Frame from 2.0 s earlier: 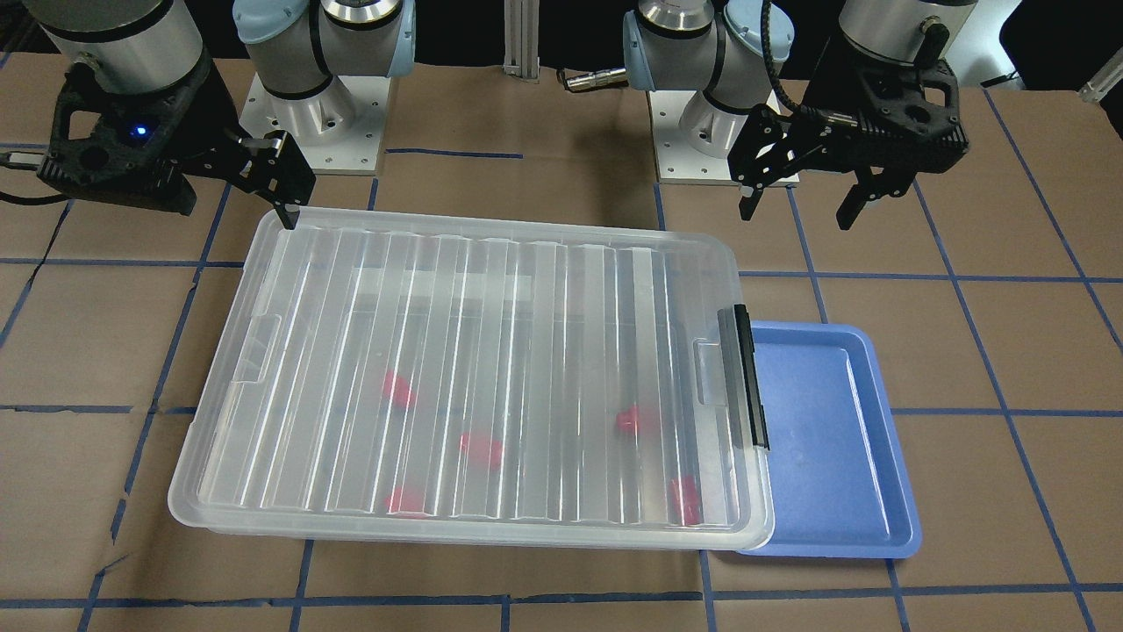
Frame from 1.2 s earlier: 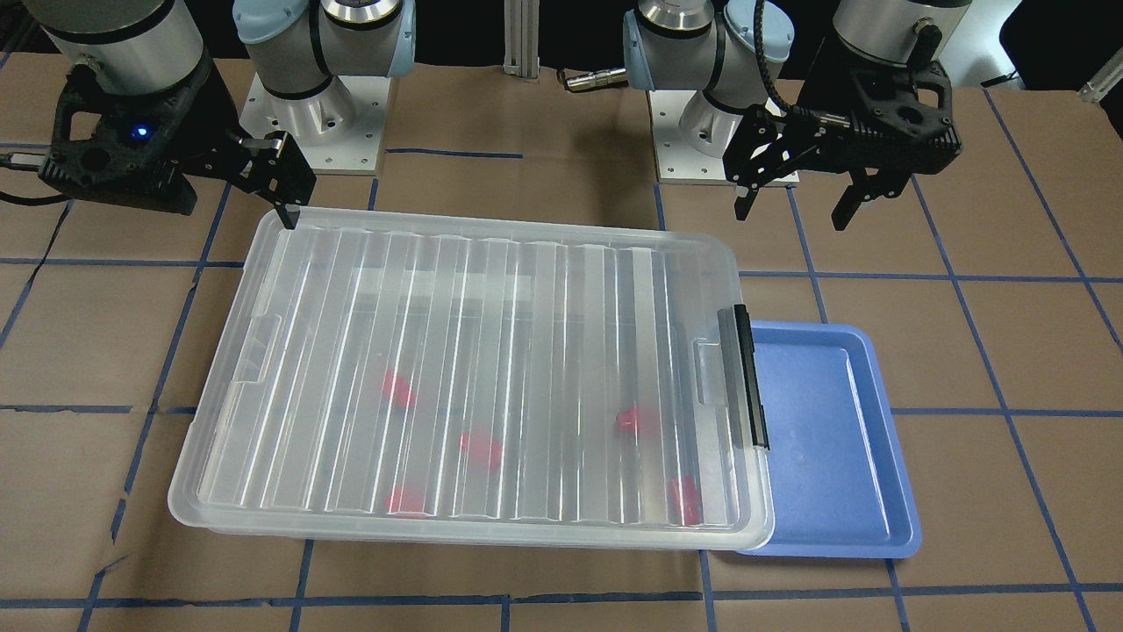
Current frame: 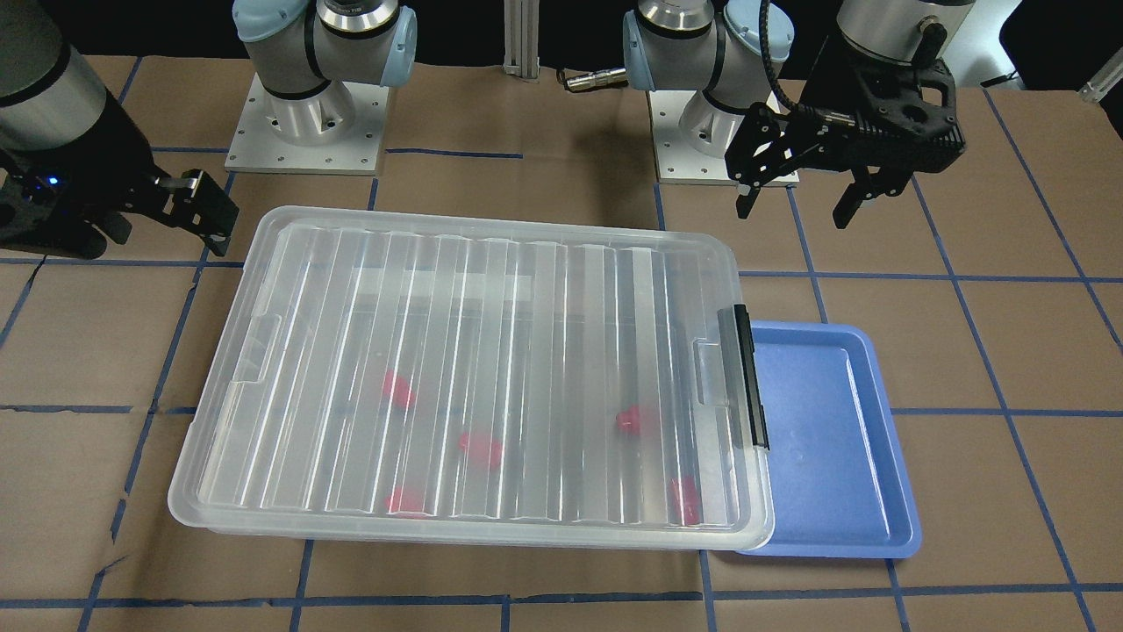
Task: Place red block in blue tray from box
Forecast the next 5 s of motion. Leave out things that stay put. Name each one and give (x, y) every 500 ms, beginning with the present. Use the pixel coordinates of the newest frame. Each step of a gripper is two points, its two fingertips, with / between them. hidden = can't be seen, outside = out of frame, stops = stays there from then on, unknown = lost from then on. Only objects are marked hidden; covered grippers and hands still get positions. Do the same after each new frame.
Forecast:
clear plastic box lid: (477, 369) (477, 369) (474, 369) (465, 369) (456, 369) (418, 367) (379, 365) (349, 363) (318, 362) (288, 360) (271, 358)
robot's left gripper: (832, 223)/(744, 214) (849, 229)/(763, 223) (836, 256)/(756, 251) (849, 250)/(765, 246) (848, 232)/(761, 226) (831, 233)/(745, 222) (786, 238)/(706, 205) (783, 246)/(716, 196) (770, 262)/(723, 199) (763, 267)/(721, 204) (760, 265)/(718, 203)
robot's right gripper: (225, 247)/(134, 235) (227, 281)/(145, 268) (254, 287)/(179, 276) (261, 292)/(189, 281) (236, 299)/(163, 290) (201, 306)/(126, 299) (166, 303)/(90, 295) (136, 296)/(59, 290) (111, 291)/(33, 286) (84, 288)/(4, 284) (59, 283)/outside

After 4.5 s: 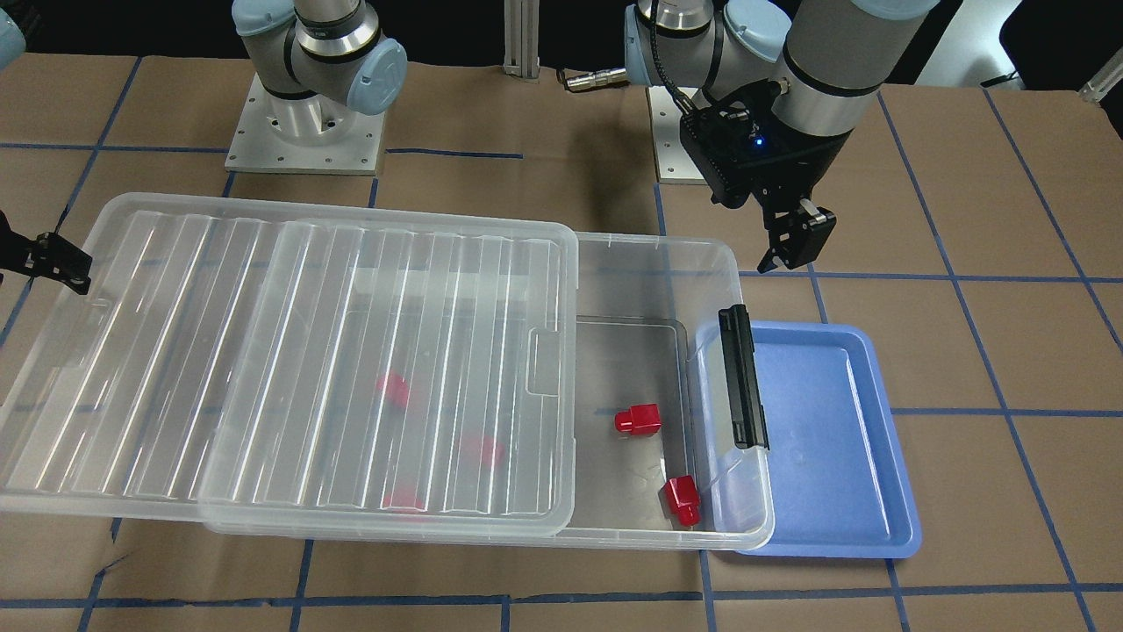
clear plastic box lid: (288, 360) (271, 358) (254, 356) stops
red block: (637, 420) (637, 420) (637, 420) (637, 420) (637, 420) (637, 420) (637, 420) (637, 420) (638, 418) (649, 407) (681, 386)
robot's left gripper: (763, 267)/(721, 204) (760, 265)/(718, 203) (753, 280)/(722, 214) (741, 309)/(721, 241) (731, 351)/(714, 283) (692, 413)/(680, 347) (654, 444)/(647, 383) (645, 448)/(639, 389) (643, 434)/(640, 408) (650, 421)/(647, 397) (671, 390)/(666, 364)
robot's right gripper: (84, 288)/(4, 284) (59, 283)/outside (42, 271)/outside (62, 257)/outside (163, 226)/(71, 213) (273, 216)/(180, 209) (293, 216)/(199, 210) stops

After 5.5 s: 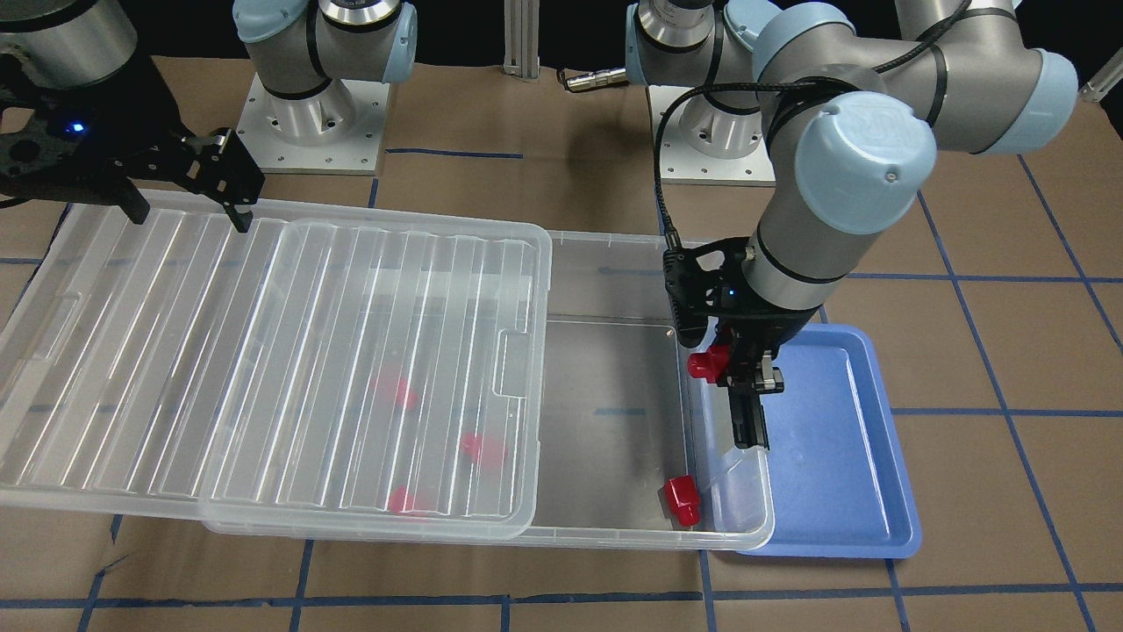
clear plastic box lid: (254, 356) (254, 356) (254, 356) (254, 356) (254, 356) (255, 356) (265, 357) (290, 359) (316, 362) (338, 363) (361, 364)
red block: (712, 365) (747, 382) (782, 398) (802, 410) (793, 415) stops
robot's left gripper: (727, 381)/(721, 353) (835, 394)/(827, 367) (838, 407)/(831, 382) (802, 423)/(797, 401) (804, 436)/(792, 392) (828, 422)/(810, 359) (846, 360)/(819, 292) (826, 305)/(779, 237) (811, 284)/(733, 246) (802, 275)/(717, 268) (802, 275)/(716, 270)
robot's right gripper: (237, 226)/(142, 218) (99, 233)/(2, 226) outside outside (8, 279)/outside (26, 275)/outside (43, 279)/outside (67, 280)/outside (95, 280)/(22, 274) (117, 280)/(42, 278) (146, 280)/(71, 281)

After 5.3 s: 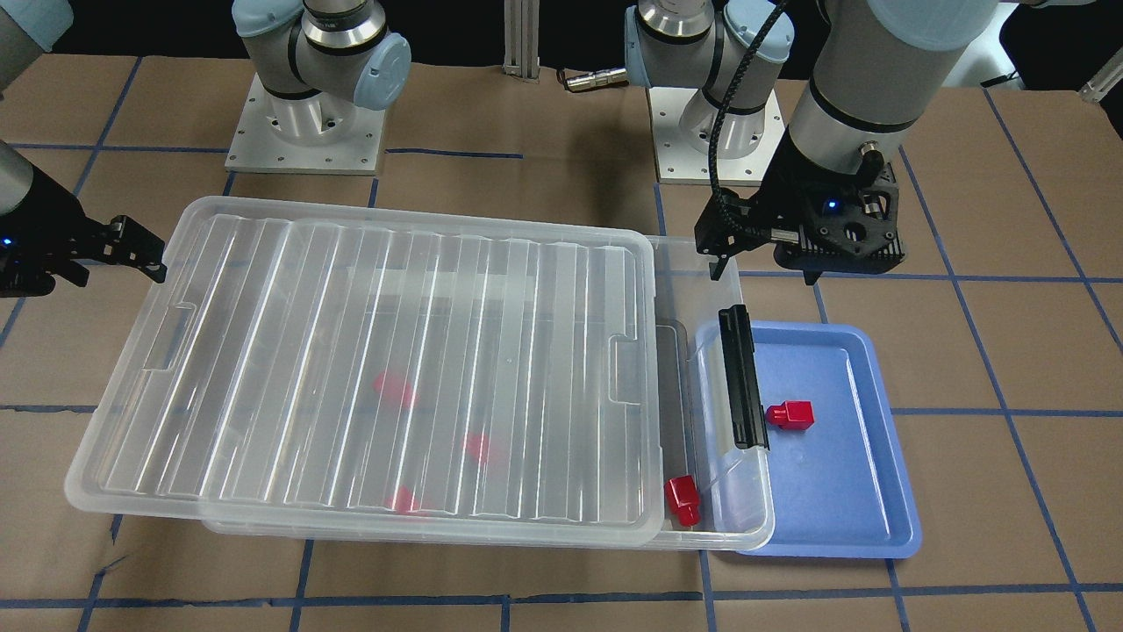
clear plastic box lid: (376, 365) (376, 365) (376, 365) (381, 365) (394, 365) (416, 366) (438, 367) (456, 367) (467, 367) stops
robot's right gripper: (160, 276)/(88, 279) (181, 275)/(110, 280) (204, 276)/(133, 285) (221, 276)/(153, 286) (242, 275)/(178, 287) (263, 276)/(201, 289) (291, 275)/(229, 288) (304, 274)/(242, 289) (291, 275)/(227, 290) (227, 270)/(148, 279) (236, 249)/(152, 247)

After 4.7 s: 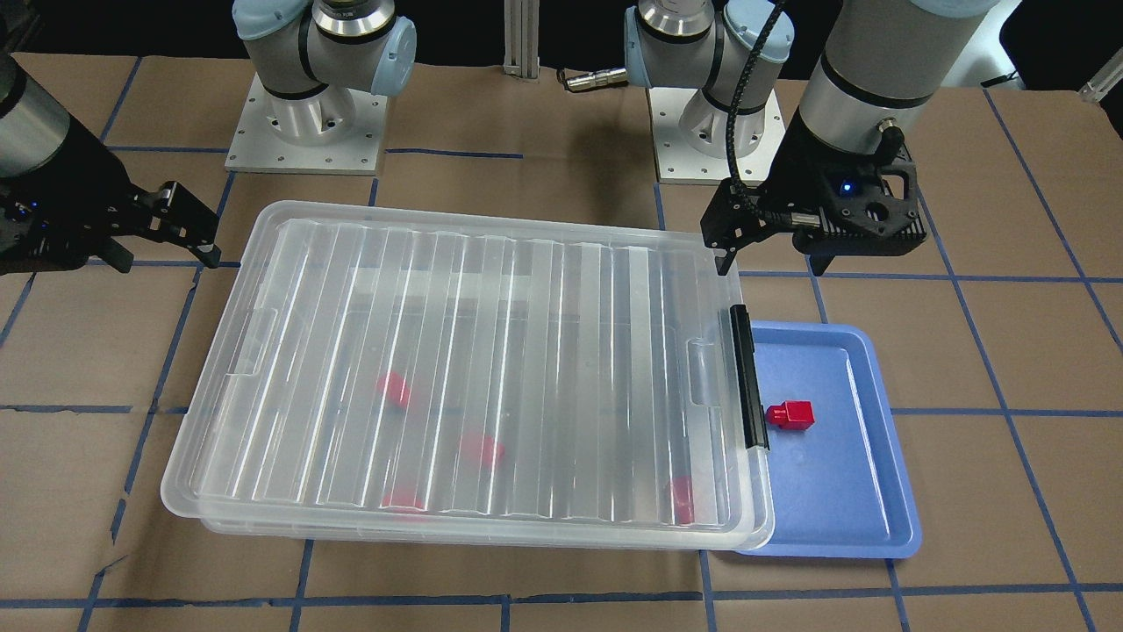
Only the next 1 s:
robot's right gripper: (218, 262)/(137, 267) (253, 245)/(166, 242) (298, 238)/(207, 229)

